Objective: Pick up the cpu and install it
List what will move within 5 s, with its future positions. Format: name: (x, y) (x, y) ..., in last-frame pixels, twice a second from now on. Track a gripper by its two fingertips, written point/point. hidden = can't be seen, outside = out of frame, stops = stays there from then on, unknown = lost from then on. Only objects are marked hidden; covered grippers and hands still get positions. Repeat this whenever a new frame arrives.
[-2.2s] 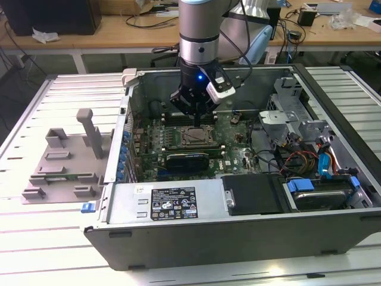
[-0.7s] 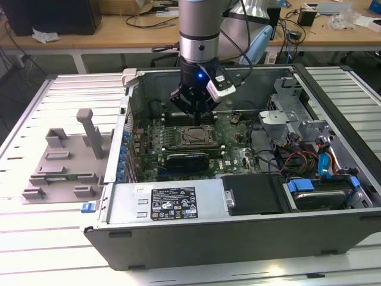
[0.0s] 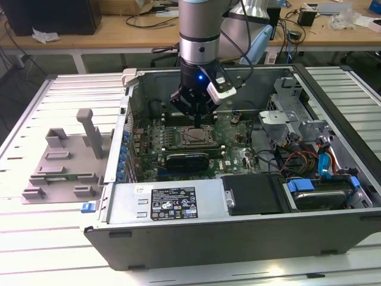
gripper: (197, 126)/(197, 126) (198, 131)/(197, 131) (198, 136)/(198, 136) (198, 137)/(198, 137) (196, 138)/(196, 138) (196, 138)/(196, 138) (194, 139)/(194, 139) (192, 140)/(192, 140) stops

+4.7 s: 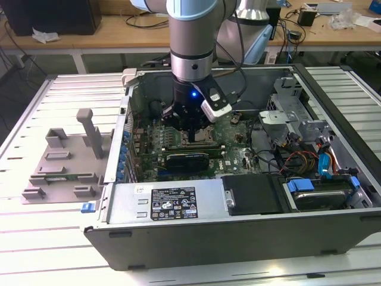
gripper: (191, 140)/(191, 140) (190, 141)/(189, 141) (186, 141)/(186, 141) (184, 142)/(184, 142) stops

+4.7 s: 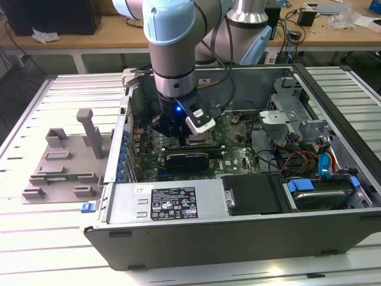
gripper: (182, 143)/(182, 143) (182, 145)/(182, 145) (183, 147)/(183, 147) (183, 147)/(182, 147) (180, 146)/(180, 146) (180, 143)/(180, 143) (179, 142)/(178, 142) (178, 141)/(177, 141) (178, 141)/(177, 141) (178, 138)/(177, 138) (177, 130)/(177, 130)

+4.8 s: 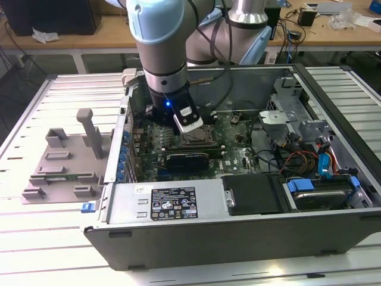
gripper: (177, 133)/(177, 133) (178, 128)/(177, 128) (179, 130)/(179, 130) (183, 131)/(183, 131) (188, 132)/(187, 132) (191, 134)/(190, 134) (187, 139)/(187, 139) (185, 142)/(184, 142) (182, 143)/(182, 143) stops

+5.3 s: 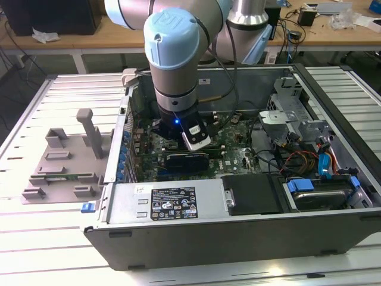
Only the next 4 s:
gripper: (182, 145)/(181, 145) (181, 144)/(181, 144) (180, 142)/(179, 142) (180, 136)/(179, 136) (182, 136)/(182, 136) (194, 136)/(193, 136) (197, 133)/(197, 133) (198, 130)/(197, 130) (197, 129)/(197, 129)

